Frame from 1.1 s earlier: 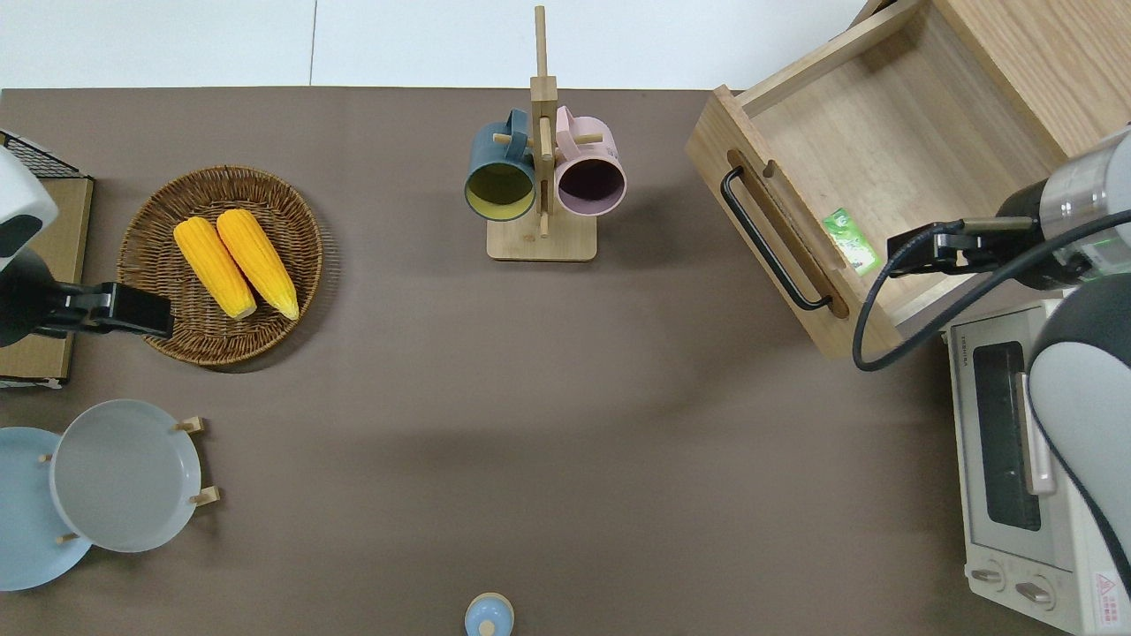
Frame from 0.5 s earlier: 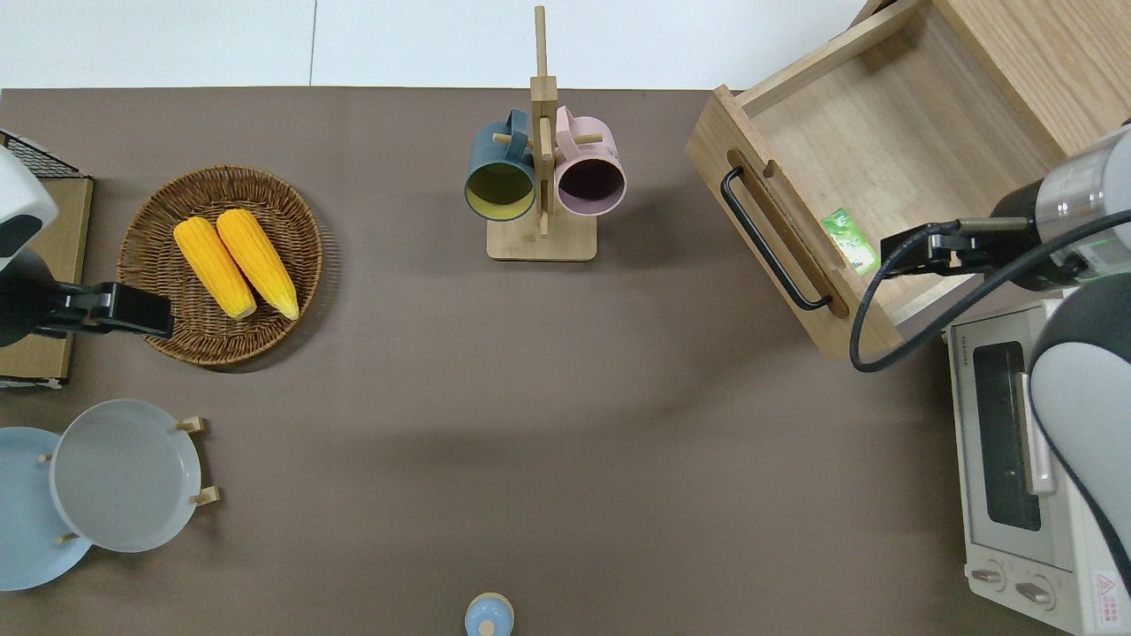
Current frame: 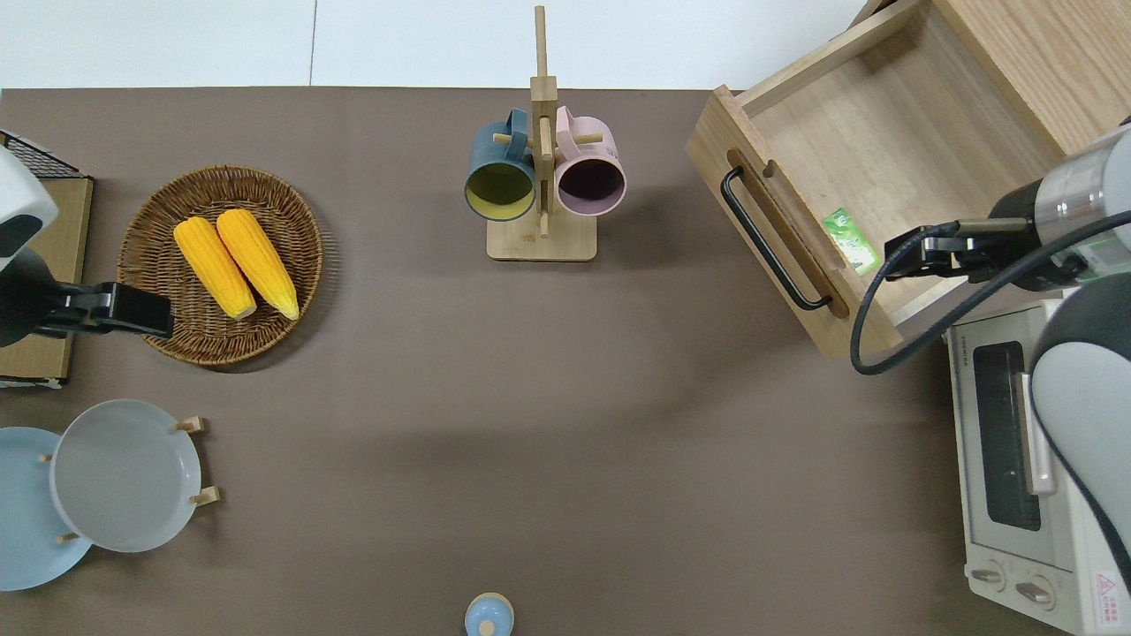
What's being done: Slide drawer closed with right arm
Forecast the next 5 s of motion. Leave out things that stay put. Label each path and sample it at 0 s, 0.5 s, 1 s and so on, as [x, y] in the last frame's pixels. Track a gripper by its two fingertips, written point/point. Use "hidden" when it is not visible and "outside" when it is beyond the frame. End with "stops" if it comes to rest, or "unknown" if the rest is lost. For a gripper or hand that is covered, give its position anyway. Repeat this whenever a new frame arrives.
wooden drawer with black handle: [889, 170] [889, 170] [889, 170] [889, 170] [889, 170] [889, 170] [889, 170] [889, 170] [889, 170] [891, 168] [913, 154]
right gripper: [887, 246]/[887, 270] [912, 247]/[914, 272] [918, 251]/[920, 276] [866, 264]/[870, 286] [795, 279]/[801, 297] [727, 293]/[736, 307] [717, 287]/[726, 301] [725, 272]/[734, 286] [750, 249]/[759, 263] [770, 233]/[779, 247] [803, 212]/[812, 226]

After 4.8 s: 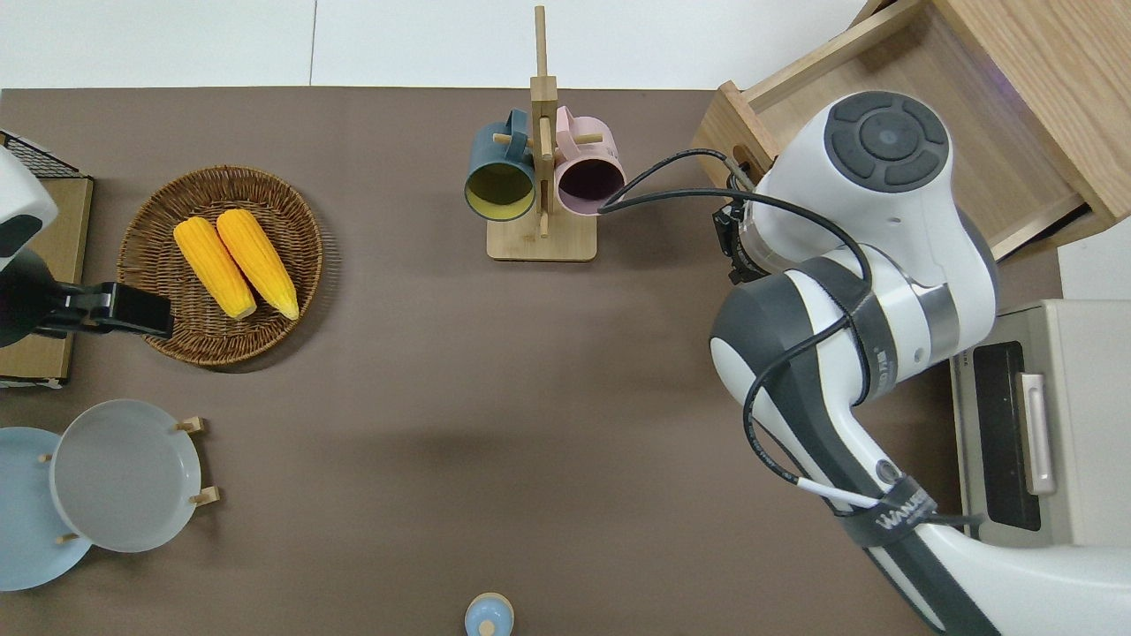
wooden drawer with black handle: [896, 164] [939, 138] [973, 116] [1007, 94] [1036, 74] [1053, 62] [1061, 57] stops
right gripper: [786, 223]/[795, 237] [828, 196]/[837, 210] [863, 174]/[872, 188] [897, 152]/[906, 166] [927, 133]/[936, 147] [944, 122]/[952, 136] [951, 117]/[960, 131] [949, 118]/[958, 132] [901, 140]/[910, 154] [865, 207]/[873, 223] [852, 261]/[855, 284]

